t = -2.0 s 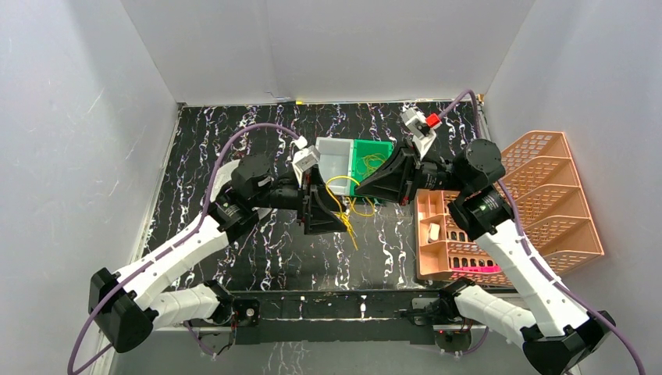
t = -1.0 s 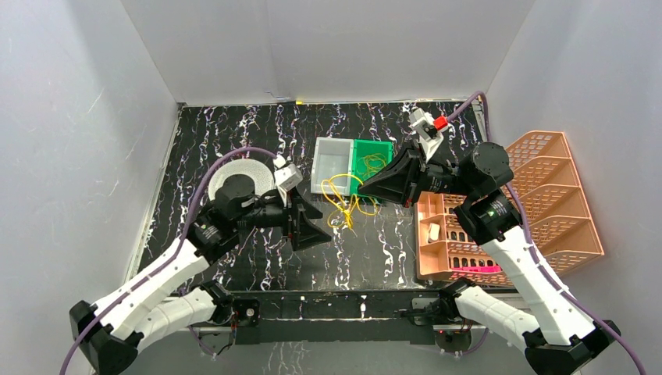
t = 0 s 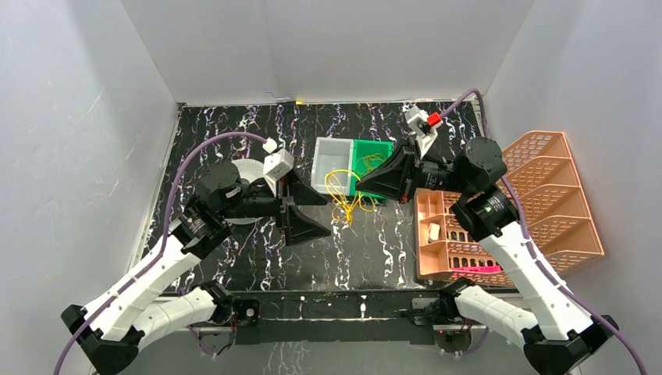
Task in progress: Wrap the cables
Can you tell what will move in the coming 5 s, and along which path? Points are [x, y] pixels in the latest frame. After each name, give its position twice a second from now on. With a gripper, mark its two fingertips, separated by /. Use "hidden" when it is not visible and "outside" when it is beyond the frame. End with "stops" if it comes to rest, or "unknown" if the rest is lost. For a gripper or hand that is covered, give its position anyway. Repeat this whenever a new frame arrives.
yellow cable: [345, 201] [344, 199] [345, 206] [347, 210] [344, 208] [325, 197] [317, 192] [238, 205] [289, 229] [303, 217] [292, 223]
robot's left gripper: [328, 202]/[332, 231] [338, 204]/[342, 227] [335, 198]/[340, 216] [340, 198]/[342, 203] [330, 173]/[330, 173] [278, 141]/[279, 142] [244, 138]/[246, 139] [244, 134]/[246, 135] [273, 139]/[274, 139] [304, 148]/[305, 149] [302, 144]/[304, 145]
robot's right gripper: [355, 183]/[355, 183] [355, 180]/[355, 180] [355, 188]/[355, 188] [358, 197]/[358, 197] [365, 213]/[365, 213] [373, 221]/[373, 221] [380, 205]/[380, 205] [373, 209]/[388, 207] [355, 211]/[365, 202] [339, 212]/[343, 197] [311, 235]/[321, 224]

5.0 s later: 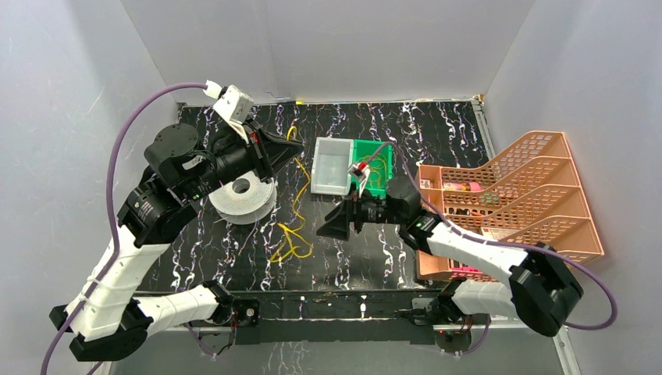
yellow cable: [292, 223] [311, 215] [291, 218] [298, 213] [306, 208] [301, 215] [307, 215] [309, 215] [318, 224] [325, 240] [343, 207]
robot's left gripper: [303, 144]/[304, 145] [302, 144]/[304, 145] [300, 142]/[301, 143] [300, 143]/[301, 144] [300, 143]/[301, 144] [300, 143]/[301, 144] [301, 143]/[302, 144] [304, 145]/[305, 146] [301, 143]/[302, 144] [297, 140]/[298, 141] [280, 155]/[282, 155]
robot's right gripper: [317, 229]/[324, 217] [309, 236]/[315, 229] [307, 241]/[314, 233] [309, 242]/[317, 232] [310, 245]/[313, 241] [312, 235]/[319, 225] [316, 241]/[324, 223] [312, 240]/[314, 233] [314, 236]/[314, 236] [329, 237]/[329, 237] [355, 244]/[355, 244]

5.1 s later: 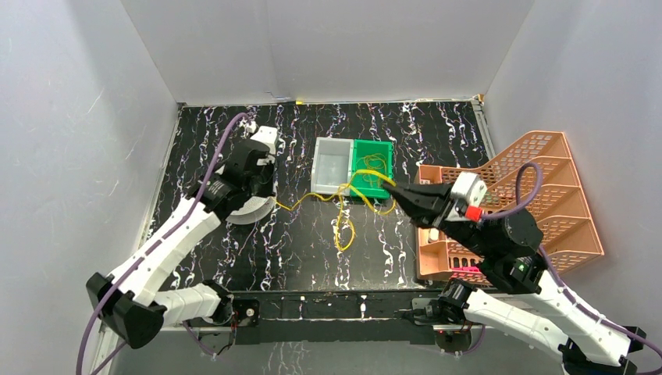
yellow cable: [349, 198] [362, 176] [288, 200] [190, 250] [227, 240] [290, 214] [302, 212] stops
robot's left gripper: [268, 181]/[270, 181] [261, 184]/[263, 185] [209, 159]/[211, 159] [184, 166]/[186, 166] [227, 155]/[229, 155] [287, 151]/[288, 152] [303, 144]/[304, 145] [303, 143]/[304, 144] [303, 143]/[304, 144] [302, 144]/[303, 144] [294, 140]/[295, 141]
robot's right gripper: [381, 180]/[381, 180] [423, 145]/[423, 145] [438, 159]/[446, 160] [427, 168]/[440, 171] [382, 173]/[402, 171] [370, 192]/[386, 185] [356, 224]/[368, 222] [326, 248]/[337, 245] [309, 242]/[319, 238] [300, 239]/[308, 236] [305, 239]/[305, 239]

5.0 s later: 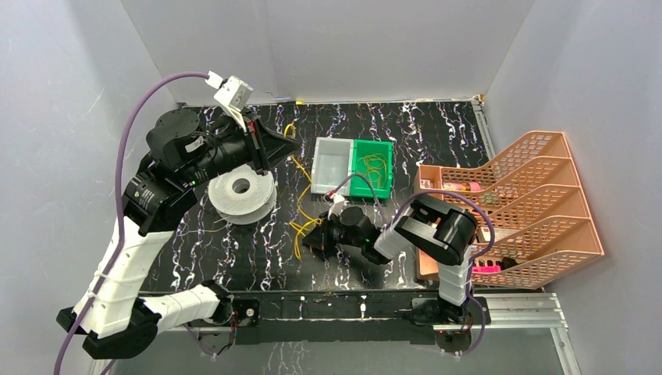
yellow cable: [303, 211] [297, 201] [302, 163] [304, 181] [304, 198] [281, 220] [279, 229] [285, 235] [291, 231] [292, 230] [297, 224]
robot's left gripper: [299, 143]/[300, 144] [246, 122]/[248, 122] [155, 130]/[157, 130] [116, 144]/[118, 143] [139, 147]/[141, 147] [248, 144]/[249, 145] [285, 161]/[286, 162] [299, 164]/[300, 165] [293, 161]/[294, 161] [294, 162]/[295, 162] [286, 164]/[298, 165]
robot's right gripper: [303, 238]/[303, 238] [319, 230]/[319, 230] [401, 190]/[401, 190] [443, 184]/[443, 184] [444, 176]/[453, 182] [422, 161]/[435, 167] [376, 169]/[386, 165] [336, 191]/[340, 174] [295, 195]/[301, 175] [285, 188]/[287, 183] [290, 181]/[290, 181]

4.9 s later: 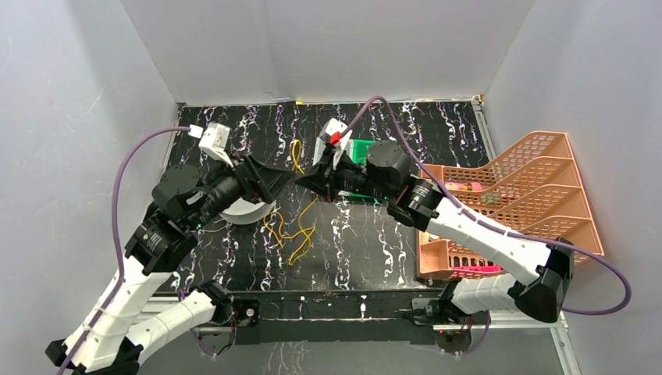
yellow cable: [296, 224] [306, 225] [313, 228] [313, 236] [314, 237] [314, 238] [312, 236] [309, 234] [308, 235] [304, 238] [305, 241]
robot's left gripper: [277, 167]/[295, 171] [258, 177]/[283, 189] [299, 194]/[316, 211] [321, 204]/[327, 218] [326, 217]/[326, 218] [318, 215]/[318, 216] [307, 215]/[308, 216] [305, 216]/[306, 217] [303, 214]/[304, 215] [291, 213]/[292, 214] [291, 215]/[292, 216]
robot's right gripper: [295, 178]/[295, 178] [316, 174]/[316, 174] [325, 217]/[325, 217] [331, 231]/[331, 231] [332, 232]/[332, 232] [334, 228]/[331, 217] [321, 222]/[322, 208] [310, 222]/[311, 206] [309, 213]/[309, 213] [326, 222]/[326, 222] [328, 220]/[328, 220]

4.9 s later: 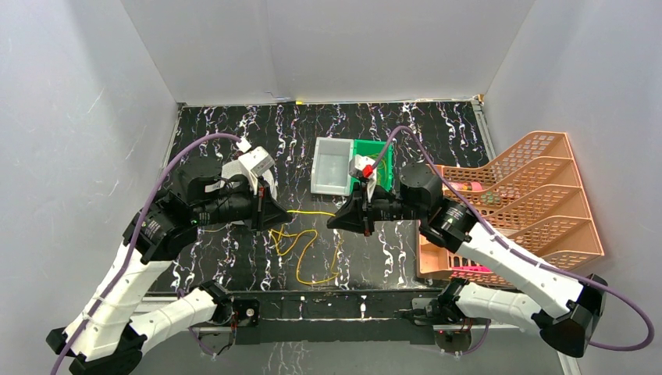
yellow cable: [305, 241] [306, 242] [307, 242] [310, 244] [313, 245] [313, 246] [313, 246] [321, 236] [347, 217] [405, 202] [380, 224]
white spool: [242, 191] [242, 191] [242, 191] [242, 191] [242, 191] [242, 191] [238, 188] [251, 183] [266, 188] [283, 203] [288, 206]
robot's left gripper: [290, 214]/[291, 215] [287, 211]/[291, 215] [266, 187]/[287, 199] [252, 179]/[281, 190] [249, 182]/[275, 197] [249, 186]/[268, 202] [255, 187]/[262, 193] [249, 180]/[250, 181] [255, 171]/[256, 171] [267, 179]/[268, 179] [273, 191]/[275, 192]
robot's right gripper: [327, 222]/[327, 222] [329, 221]/[329, 221] [334, 209]/[334, 209] [354, 197]/[354, 197] [367, 210]/[367, 210] [364, 215]/[364, 215] [364, 214]/[364, 214] [367, 212]/[367, 212] [376, 184]/[376, 184] [433, 127]/[433, 127] [391, 139]/[391, 139]

